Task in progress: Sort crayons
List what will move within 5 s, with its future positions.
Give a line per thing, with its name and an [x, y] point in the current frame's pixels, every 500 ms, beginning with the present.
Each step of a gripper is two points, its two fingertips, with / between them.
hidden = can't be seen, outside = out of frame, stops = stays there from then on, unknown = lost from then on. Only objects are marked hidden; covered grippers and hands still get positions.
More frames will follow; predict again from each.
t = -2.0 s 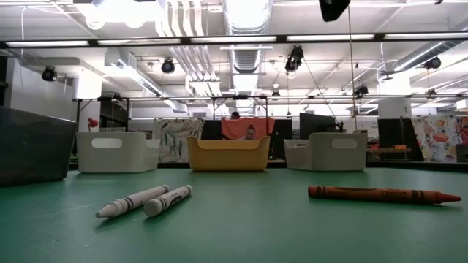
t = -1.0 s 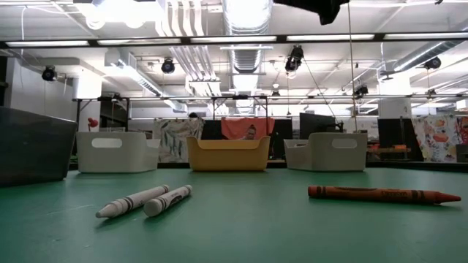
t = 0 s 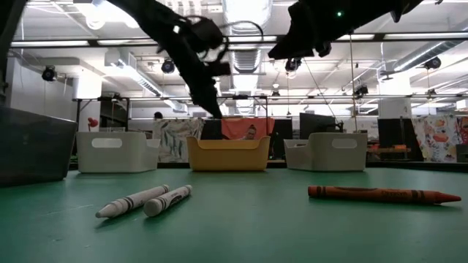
orange crayon: [383, 194] [383, 194] [383, 194] [383, 194] [383, 194] [383, 194] [383, 194] [384, 195] [381, 193] [282, 130] [147, 44]
robot's left gripper: [218, 115]/[218, 115] [219, 140]/[219, 140] [220, 126]/[221, 128] [221, 65]/[222, 64] [201, 10]/[201, 5] outside outside outside outside outside outside
robot's right gripper: [269, 56]/[273, 57] [272, 61]/[276, 63] [271, 62]/[276, 65] [270, 41]/[272, 51] [265, 9]/[265, 25] [304, 76]/[306, 87] [374, 136]/[371, 142] [400, 204]/[391, 200] [398, 221]/[397, 220] [294, 107]/[294, 108] [153, 47]/[153, 47]

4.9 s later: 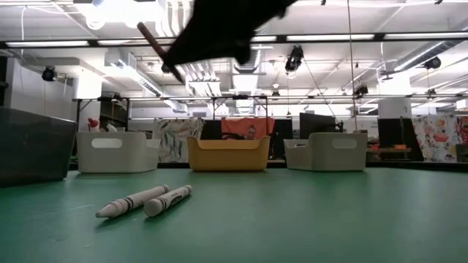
orange crayon: [161, 53] [100, 30] [58, 40] [44, 51] [45, 61] [46, 70] hidden hidden hidden hidden hidden
robot's left gripper: outside outside outside outside outside outside outside outside outside outside [185, 22]/[186, 8]
robot's right gripper: [172, 62]/[173, 63] [109, 43]/[110, 44] [62, 42]/[63, 43] [59, 64]/[59, 65] [60, 65]/[60, 66] [55, 74]/[55, 74] [53, 75]/[64, 78] [45, 58]/[59, 62] [169, 66]/[167, 69] [359, 32]/[344, 39] outside

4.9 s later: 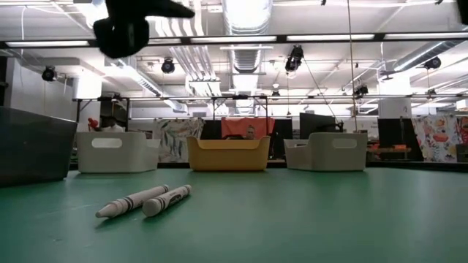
white crayon: [133, 202] [133, 202] [133, 202] [133, 202] [133, 202] [132, 201] [126, 198] [118, 187] hidden hidden hidden
white crayon: [167, 200] [167, 200] [167, 200] [167, 200] [167, 200] [168, 200] [173, 200] [176, 200] stops
robot's left gripper: [190, 12]/outside [162, 53]/[165, 41] [131, 121]/[136, 120] [156, 129]/[165, 131] [129, 160]/[152, 166] [140, 169]/[165, 174] [142, 188]/[164, 196] [156, 166]/[157, 166] outside outside outside
robot's right gripper: outside outside outside outside outside outside outside outside outside [306, 28]/[302, 29] outside/[280, 1]

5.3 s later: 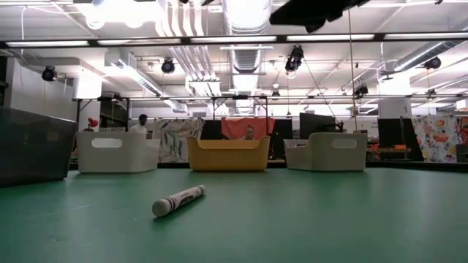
white crayon: hidden hidden hidden hidden [244, 7] [252, 18] [284, 83] hidden hidden hidden hidden
robot's left gripper: outside outside outside outside outside outside outside outside outside outside [251, 34]/[257, 19]
robot's right gripper: [272, 17]/[271, 19] [249, 7]/[249, 10] outside/[243, 8] outside/[241, 12] [239, 5]/[240, 8] [243, 15]/[244, 16] [286, 96]/[287, 96] [323, 144]/[323, 144] [324, 149]/[327, 148] [321, 133]/[324, 132] [313, 77]/[315, 77]

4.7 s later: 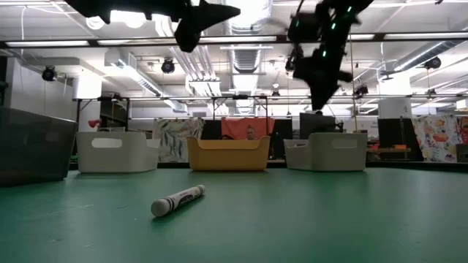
white crayon: [178, 200] [178, 200] [178, 200] [178, 200] [178, 200] [177, 200] [170, 197] [157, 196] [184, 74] hidden hidden
robot's left gripper: [237, 9]/outside [245, 57]/[254, 45] [199, 102]/[214, 97] [185, 93]/[198, 94] [180, 138]/[197, 143] [177, 170]/[195, 179] [173, 198]/[186, 206] [171, 200]/[172, 200] [197, 73]/[197, 73] outside outside
robot's right gripper: [315, 110]/[319, 110] [319, 65]/[320, 66] [349, 72]/[348, 75] [350, 66]/[349, 69] [347, 62]/[346, 65] [346, 63]/[345, 65] [346, 62]/[345, 65] [347, 63]/[346, 66] [361, 78]/[359, 81] [337, 65]/[334, 68] outside

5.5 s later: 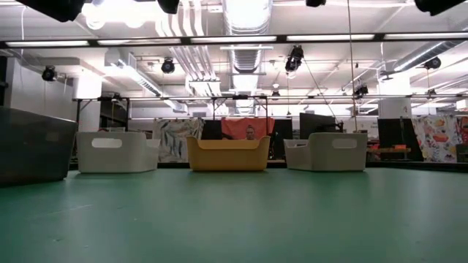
white crayon: hidden hidden hidden [273, 51] [301, 104] hidden hidden hidden hidden hidden hidden
robot's left gripper: outside outside outside outside outside outside outside outside [156, 8]/[156, 7] [123, 15]/[122, 13] [110, 23]/[109, 21]
robot's right gripper: outside outside outside [266, 39]/[266, 39] [302, 121]/[303, 121] [303, 137]/[308, 136] [295, 93]/[299, 93] [313, 49]/[309, 52] [335, 45]/[330, 49] [344, 47]/[340, 50] [360, 48]/[356, 51]

